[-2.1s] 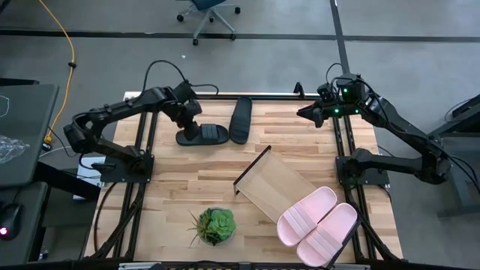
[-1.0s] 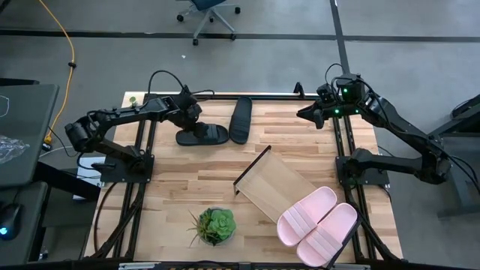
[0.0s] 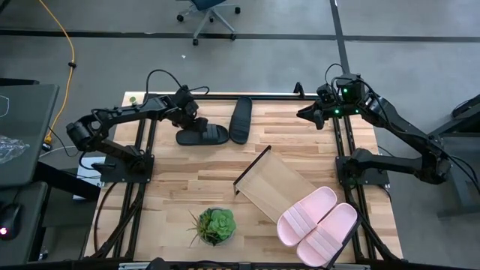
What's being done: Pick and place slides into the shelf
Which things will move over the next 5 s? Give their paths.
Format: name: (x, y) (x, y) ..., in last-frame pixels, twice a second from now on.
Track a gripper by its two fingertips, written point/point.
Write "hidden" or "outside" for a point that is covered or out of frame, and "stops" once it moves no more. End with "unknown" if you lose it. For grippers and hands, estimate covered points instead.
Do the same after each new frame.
black slide sandal: (203, 135) (203, 134) (203, 134) (204, 133) (204, 133) (200, 131) (201, 121) (202, 104) (206, 104) (212, 117) (217, 132)
robot's left gripper: (199, 129)/(206, 130) (204, 131)/(211, 132) (205, 131)/(209, 132) (207, 131)/(207, 131) (207, 133)/(207, 133) (205, 132)/(205, 132) (205, 122)/(205, 122) (204, 105)/(204, 105) (207, 100)/(207, 100) (214, 117)/(214, 117) (214, 135)/(214, 135)

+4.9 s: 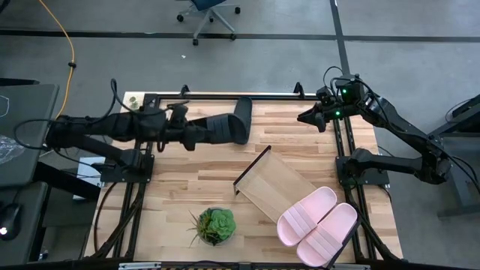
black slide sandal: (215, 130) (226, 143) (249, 148) (258, 149) (267, 151) (273, 153) stops
robot's left gripper: (214, 132)/(214, 132) (224, 144)/(224, 144) (247, 149)/(247, 149) (259, 139)/(259, 139) (272, 152)/(272, 152) (270, 153)/(270, 153) stops
robot's right gripper: (297, 120)/(298, 117) (297, 128)/(297, 126) (301, 137)/(300, 134) (305, 138)/(304, 135) (311, 140)/(310, 137) (313, 142)/(312, 139) (313, 141)/(311, 137) (308, 141)/(304, 135) (299, 142)/(296, 137) (293, 146)/(290, 141) (291, 144)/(289, 141)

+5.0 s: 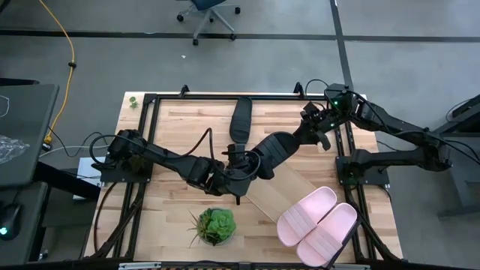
black slide sandal: (272, 154) (272, 153) (274, 149) (276, 150) (278, 156) (278, 158) (276, 163) (272, 169) (268, 171) stops
robot's left gripper: (272, 155)/(272, 155) (270, 157)/(274, 156) (269, 156)/(274, 156) (264, 150)/(270, 152) (248, 124)/(253, 129) (238, 124)/(242, 131) (227, 126)/(230, 133) (225, 128)/(228, 135) stops
robot's right gripper: (291, 144)/(289, 141) (290, 141)/(289, 140) (291, 135)/(291, 134) (295, 132)/(295, 131) (300, 137)/(299, 137) (300, 139)/(300, 139) (295, 143)/(296, 143) (290, 150)/(290, 149) (286, 151)/(287, 150) stops

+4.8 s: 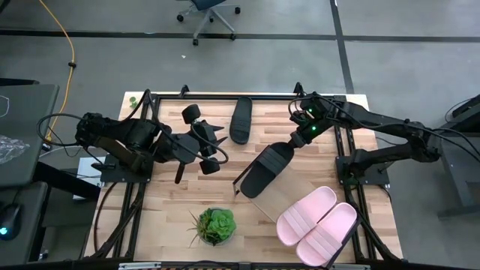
robot's right gripper: (285, 148)/(285, 147) (287, 145)/(287, 144) (286, 146)/(287, 146) (284, 146)/(284, 146) (284, 147)/(284, 147) (281, 147)/(282, 147) (280, 147)/(282, 147) (280, 149)/(282, 148) (279, 146)/(283, 145) (280, 143)/(285, 141) (291, 146)/(295, 144)

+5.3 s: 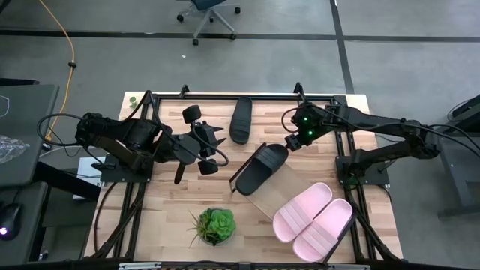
robot's left gripper: (223, 129)/(225, 137) (223, 130)/(225, 137) (223, 130)/(225, 137) (222, 130)/(224, 137) (222, 130)/(224, 137) (227, 113)/(228, 121) (237, 99)/(239, 104) (240, 110)/(240, 114) (225, 105)/(224, 110) (217, 108)/(216, 112) (226, 113)/(224, 118)
robot's right gripper: (286, 147)/(290, 145) (285, 150)/(289, 148) (285, 149)/(289, 147) (286, 143)/(290, 142) (290, 136)/(294, 134) (285, 117)/(289, 114) (284, 130)/(285, 126) (285, 126)/(286, 123) (284, 122)/(286, 120) (284, 121)/(287, 119) (276, 120)/(278, 118)

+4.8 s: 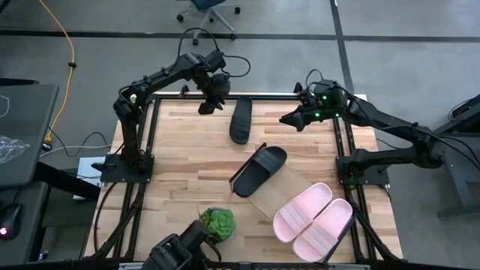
robot's left gripper: (224, 106)/(222, 110) (225, 121)/(222, 125) (220, 126)/(218, 131) (218, 127)/(216, 132) (218, 127)/(215, 132) (216, 128)/(214, 133) (220, 113)/(218, 118) (220, 105)/(220, 110) (218, 104)/(218, 108) (221, 111)/(221, 115) (216, 112)/(216, 117)
robot's right gripper: (280, 120)/(282, 118) (267, 110)/(269, 109) (252, 112)/(254, 111) (246, 118)/(249, 116) (248, 118)/(251, 115) (246, 116)/(249, 113) (245, 121)/(247, 118) (246, 118)/(249, 115) (250, 112)/(251, 111) (252, 110)/(253, 110) (255, 115)/(255, 115)

